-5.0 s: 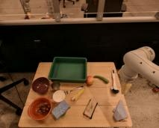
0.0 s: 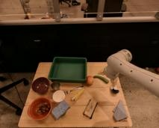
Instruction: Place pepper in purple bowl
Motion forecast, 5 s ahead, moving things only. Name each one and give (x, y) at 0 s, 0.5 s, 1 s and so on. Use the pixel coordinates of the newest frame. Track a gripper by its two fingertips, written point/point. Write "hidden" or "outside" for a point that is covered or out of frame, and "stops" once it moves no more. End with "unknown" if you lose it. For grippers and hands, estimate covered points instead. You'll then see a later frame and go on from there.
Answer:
robot's right gripper: (113, 86)/(98, 75) (112, 84)/(97, 74) (110, 84)/(96, 74) (109, 83)/(95, 74) (109, 81)/(94, 74) (107, 81)/(93, 74) (106, 81)/(92, 75) (105, 81)/(91, 76) (106, 82)/(92, 76) (106, 82)/(92, 75) (104, 82)/(92, 74)

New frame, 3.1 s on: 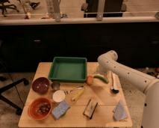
robot's right gripper: (106, 81)/(92, 75) (105, 82)/(91, 76) (106, 82)/(92, 76) (106, 82)/(93, 74) (104, 82)/(91, 73) (103, 82)/(92, 71) (105, 83)/(97, 71) (105, 85)/(98, 72) (104, 85)/(99, 72) (104, 85)/(100, 73) (103, 82)/(101, 77)

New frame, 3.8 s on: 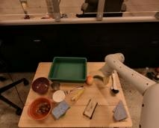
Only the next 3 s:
robot's right gripper: (104, 85)/(98, 72) (104, 85)/(99, 73) (103, 83)/(101, 75) (103, 79)/(102, 78) (103, 79)/(102, 78) (103, 79)/(102, 78) (103, 78)/(103, 77)

